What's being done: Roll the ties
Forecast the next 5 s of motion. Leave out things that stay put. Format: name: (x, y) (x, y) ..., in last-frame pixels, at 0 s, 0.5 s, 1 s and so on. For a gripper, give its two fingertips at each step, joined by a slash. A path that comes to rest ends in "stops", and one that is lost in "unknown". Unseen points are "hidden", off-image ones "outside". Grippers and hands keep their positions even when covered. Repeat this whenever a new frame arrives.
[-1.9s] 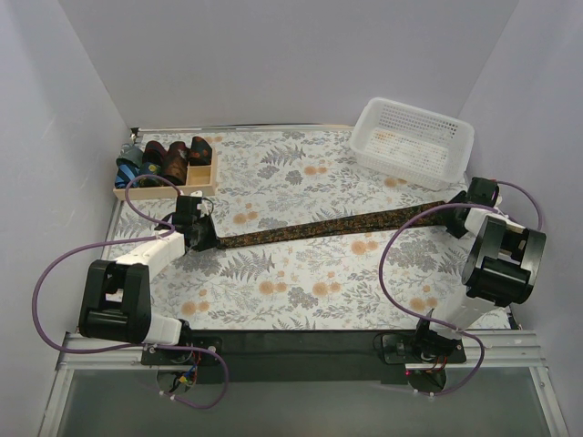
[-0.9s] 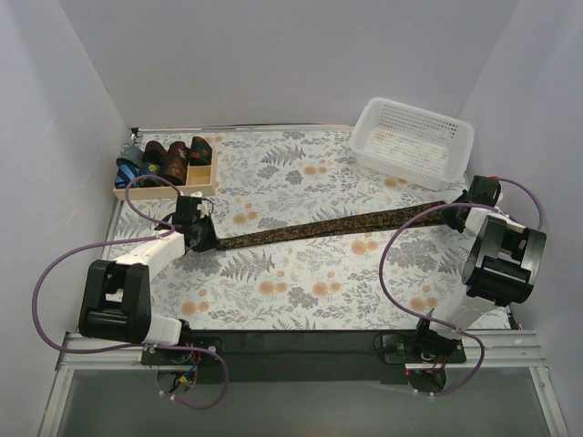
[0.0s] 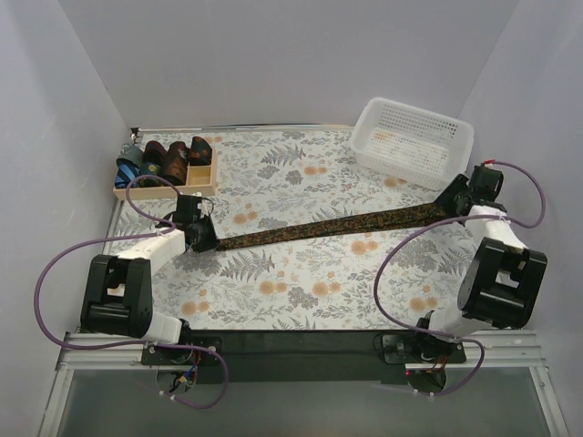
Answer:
robot's left gripper: (225, 243)/(225, 243) (226, 242)/(226, 242) (227, 243)/(227, 242) (222, 245)/(229, 233) (219, 241)/(225, 229) (220, 241)/(226, 230) (223, 239)/(228, 230) (227, 238)/(229, 235) (228, 238)/(228, 237) (228, 238)/(228, 237) (224, 241)/(229, 232)
robot's right gripper: (436, 201)/(446, 209) (329, 190)/(341, 191) (257, 232)/(266, 226) (244, 238)/(248, 221) (242, 250)/(243, 235) (243, 243)/(243, 237) (242, 245)/(243, 231) (235, 227)/(240, 219) (236, 236)/(239, 233) (244, 244)/(246, 242) (246, 242)/(248, 242)

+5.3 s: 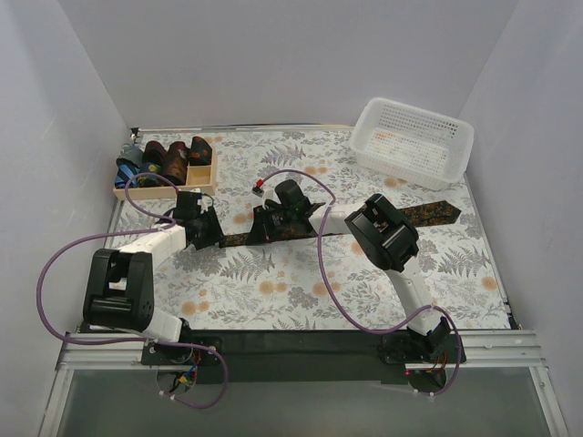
robot's left gripper: (224, 242)/(228, 233) (227, 239)/(228, 237) (227, 239)/(228, 238) (227, 239)/(228, 238) (227, 239)/(228, 238) (231, 225)/(231, 225) (255, 221)/(255, 221) stops

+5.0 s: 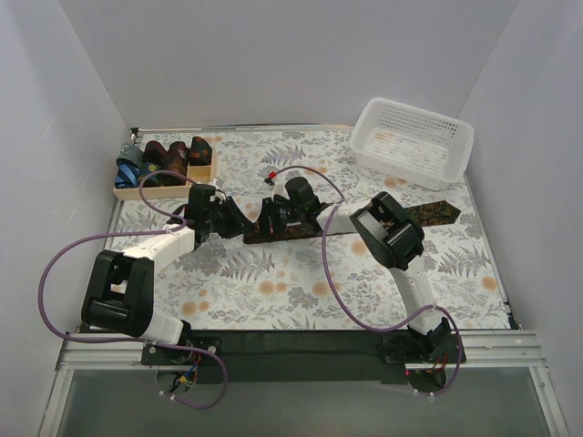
robot's left gripper: (257, 225)/(258, 221) (258, 227)/(259, 224) (258, 227)/(259, 224) (258, 226)/(259, 223) (260, 228)/(260, 227) (261, 229)/(261, 229) (261, 230)/(261, 230) (261, 231)/(261, 231) (259, 234)/(261, 228) (246, 241)/(250, 225) (252, 239)/(256, 227)
robot's right gripper: (249, 233)/(250, 233) (246, 239)/(247, 239) (252, 235)/(254, 235) (260, 230)/(263, 230) (263, 222)/(269, 222) (262, 230)/(267, 231) (263, 234)/(266, 235) (264, 233)/(265, 233) stops

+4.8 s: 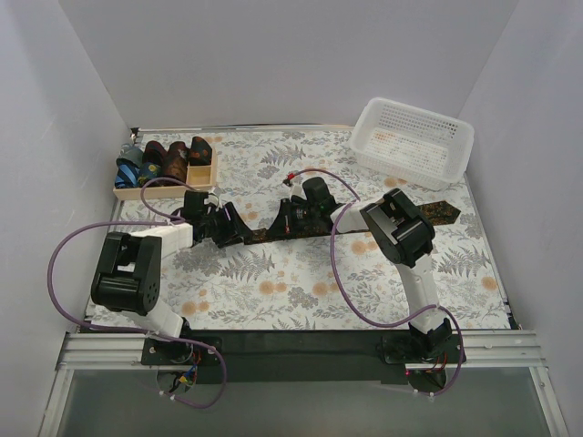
dark patterned tie: (354, 224) (354, 224) (354, 224) (354, 224) (354, 224) (354, 224) (349, 225) (336, 226) (330, 225) stops
robot's left gripper: (250, 239)/(254, 228) (254, 239)/(259, 227) (257, 238)/(260, 226) (260, 238)/(264, 223) (260, 236)/(263, 228) (259, 235)/(260, 234) (255, 242)/(256, 241) (239, 238)/(240, 237) (226, 230)/(228, 229) (229, 233)/(231, 232) (231, 231)/(233, 230)
robot's right gripper: (268, 234)/(268, 234) (268, 234)/(268, 234) (268, 234)/(268, 234) (268, 234)/(268, 234) (269, 233)/(269, 233) (269, 234)/(269, 234) (274, 231)/(277, 231) (289, 231)/(292, 230) (294, 230)/(297, 229) (281, 232)/(285, 231) (256, 234)/(257, 234)

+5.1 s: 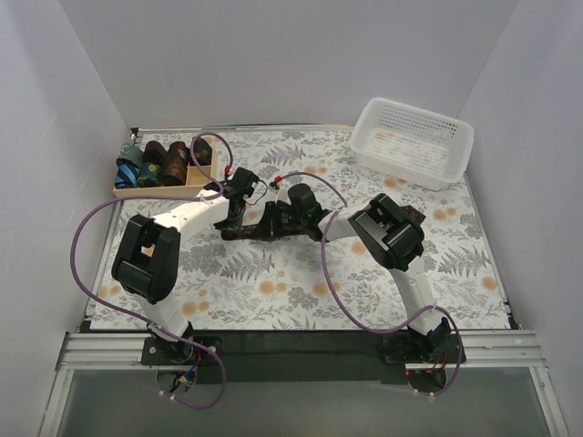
robot's left gripper: (231, 231)/(233, 230) (232, 230)/(234, 229) (236, 229)/(238, 228) (241, 230)/(242, 229) (244, 232)/(247, 230) (248, 230)/(256, 225) (253, 229)/(258, 225) (251, 228)/(259, 222) (248, 222)/(264, 210) (216, 220)/(229, 197) (206, 237)/(217, 212)
robot's right gripper: (250, 236)/(251, 236) (235, 231)/(236, 231) (230, 230)/(230, 230) (232, 231)/(233, 231) (243, 233)/(244, 233) (257, 227)/(258, 227) (263, 230)/(264, 229) (266, 227)/(268, 226) (267, 224)/(272, 219) (256, 219)/(267, 196) (243, 238)/(246, 215)

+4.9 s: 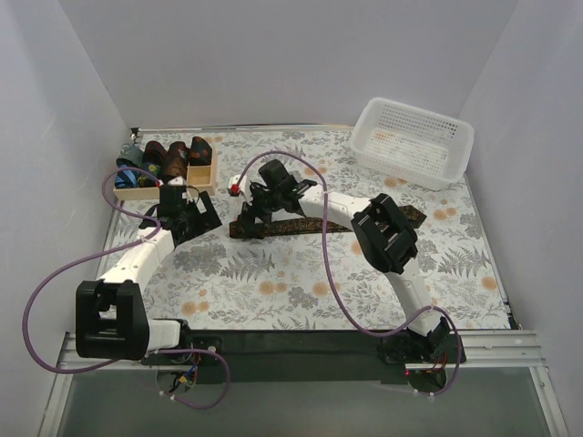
robot's left gripper: (207, 238)/(219, 213) (205, 236)/(216, 212) (205, 237)/(216, 213) (207, 236)/(217, 213) (217, 243)/(225, 220) (225, 245)/(231, 226) (230, 246)/(236, 230) (233, 251)/(239, 235) (236, 251)/(242, 237) (236, 251)/(244, 231) (241, 246)/(247, 230)
robot's right gripper: (242, 235)/(246, 212) (240, 241)/(241, 219) (240, 245)/(240, 230) (240, 250)/(240, 240) (244, 256)/(246, 236) (253, 232)/(261, 226) (250, 239)/(255, 237) (248, 240)/(253, 238) (246, 238)/(250, 237) (252, 237)/(252, 237) (253, 237)/(254, 237)

